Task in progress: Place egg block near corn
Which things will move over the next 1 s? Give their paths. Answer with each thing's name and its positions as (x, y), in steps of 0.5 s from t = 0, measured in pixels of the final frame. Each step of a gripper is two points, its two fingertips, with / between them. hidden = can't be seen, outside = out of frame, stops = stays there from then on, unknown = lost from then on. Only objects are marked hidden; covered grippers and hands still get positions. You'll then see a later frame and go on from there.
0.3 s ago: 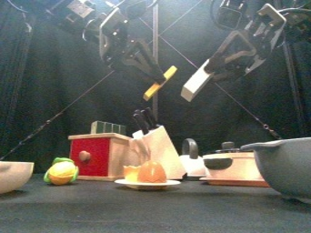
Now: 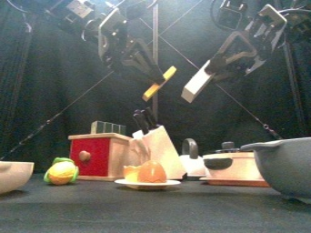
yellow block: (159, 84) (123, 101) (88, 107)
left gripper: (162, 82)/(157, 85) (126, 99)/(122, 101) (93, 105)/(87, 106)

